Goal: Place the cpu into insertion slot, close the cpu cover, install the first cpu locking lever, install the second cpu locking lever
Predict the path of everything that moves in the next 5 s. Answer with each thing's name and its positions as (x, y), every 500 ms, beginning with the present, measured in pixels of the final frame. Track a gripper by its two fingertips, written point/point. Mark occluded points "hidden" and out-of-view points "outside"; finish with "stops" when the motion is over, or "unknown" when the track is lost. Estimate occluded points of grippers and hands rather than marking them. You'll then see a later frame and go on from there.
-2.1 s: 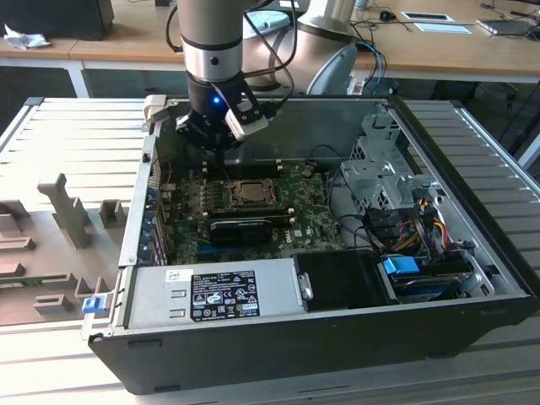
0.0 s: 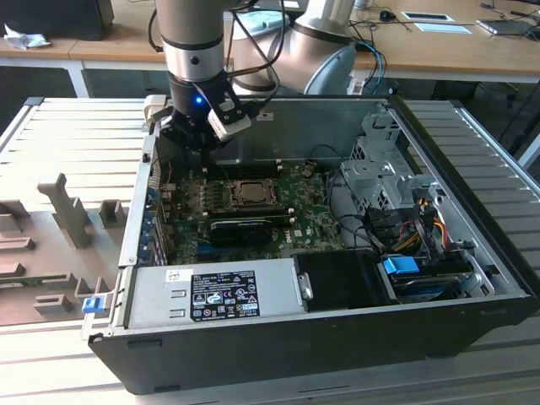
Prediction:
first metal CPU locking lever: (226, 174) (226, 174) (225, 174) (224, 174) (224, 175) (224, 175) (224, 175) (224, 175) (229, 174) (233, 174) (237, 173)
gripper: (207, 173)/(207, 173) (204, 173)/(204, 173) (199, 174)/(199, 174) (196, 174)/(196, 174) (196, 174)/(195, 174) (202, 174)/(202, 174) (205, 173)/(205, 173) (207, 171)/(207, 171) (216, 169)/(216, 169) (220, 169)/(220, 169) (230, 169)/(229, 169)

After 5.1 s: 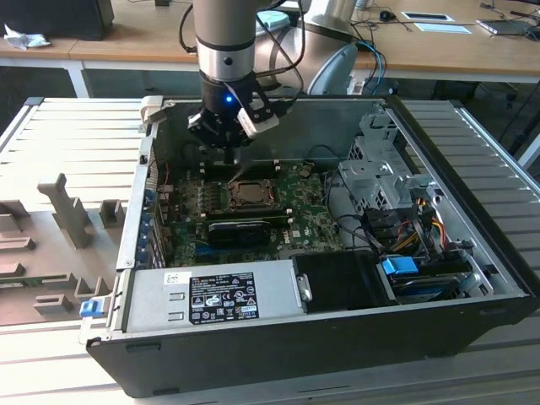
first metal CPU locking lever: (238, 173) (246, 174) (246, 174) (246, 175) (247, 176) (247, 177) stops
gripper: (231, 170)/(231, 170) (245, 173)/(245, 174) (251, 174)/(250, 174) (253, 175)/(253, 175) (253, 176)/(253, 176) (255, 178)/(255, 178) (258, 180)/(257, 180) (258, 181)/(258, 181) stops

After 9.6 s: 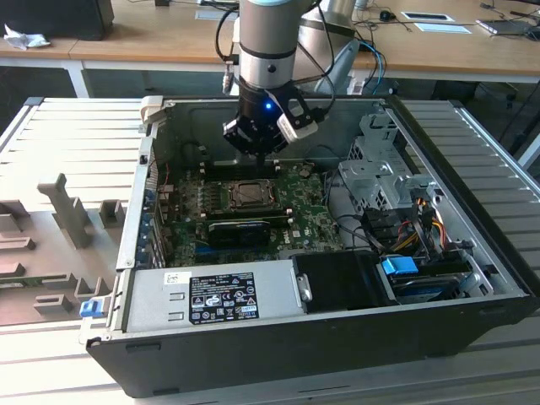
gripper: (262, 176)/(262, 176) (263, 185)/(263, 185) (263, 196)/(263, 196) (263, 204)/(263, 204) (253, 209)/(253, 209) (249, 213)/(249, 213) (242, 217)/(242, 217) (236, 218)/(235, 218) stops

